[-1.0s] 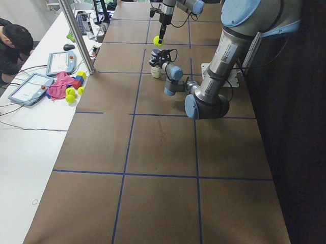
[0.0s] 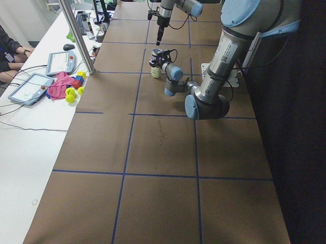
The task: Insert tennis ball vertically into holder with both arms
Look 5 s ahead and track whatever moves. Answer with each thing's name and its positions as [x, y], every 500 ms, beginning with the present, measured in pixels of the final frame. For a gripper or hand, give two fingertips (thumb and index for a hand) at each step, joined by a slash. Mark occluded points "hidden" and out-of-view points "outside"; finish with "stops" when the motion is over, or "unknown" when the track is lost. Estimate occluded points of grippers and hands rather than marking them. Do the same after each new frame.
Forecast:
human hand on the left: [23, 64]/[25, 67] [21, 66]/[23, 68] [18, 65]/[20, 68] [17, 59]/[21, 62] outside outside outside [10, 66]/[13, 74] [9, 67]/[12, 74] stops
human hand on the right: [29, 53]/[30, 57] [23, 57]/[26, 61] [17, 58]/[21, 63] [10, 53]/[14, 57] [15, 52]/[19, 56] [22, 51]/[24, 56] [28, 50]/[30, 55] [33, 48]/[34, 51] [32, 49]/[33, 52] stops
robot's left gripper: [151, 60]/[161, 57] [151, 61]/[161, 57] [151, 60]/[161, 57] [151, 57]/[162, 54] [150, 55]/[161, 51] [148, 53]/[159, 49] [148, 49]/[159, 45] [147, 44]/[158, 40] [140, 46]/[152, 43] [126, 55]/[138, 50] [112, 74]/[126, 69]
robot's right gripper: [157, 45]/[158, 40] [157, 45]/[158, 39] [157, 45]/[158, 39] [157, 45]/[158, 39] [157, 45]/[158, 39] [157, 44]/[157, 38] [154, 37]/[154, 32] [149, 27]/[148, 22] [145, 15]/[143, 10] [146, 6]/[143, 0] outside

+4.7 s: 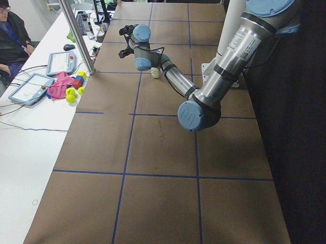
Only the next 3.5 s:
human hand on the left: [8, 67]/[11, 74] [7, 67]/[10, 74] [14, 55]/[17, 61] [25, 35]/[29, 39] [39, 32]/[43, 36] [42, 33]/[47, 37] [36, 24]/[40, 26] [30, 16]/[34, 17]
human hand on the right: [30, 50]/[31, 54] [30, 50]/[31, 54] outside outside [17, 37]/[13, 39] outside outside outside
robot's left gripper: [122, 59]/[134, 54] [109, 85]/[123, 79] [110, 136]/[121, 124] [134, 183]/[140, 165] [144, 190]/[148, 172] [141, 185]/[146, 168] stops
robot's right gripper: [148, 3]/outside outside outside [168, 0]/outside stops

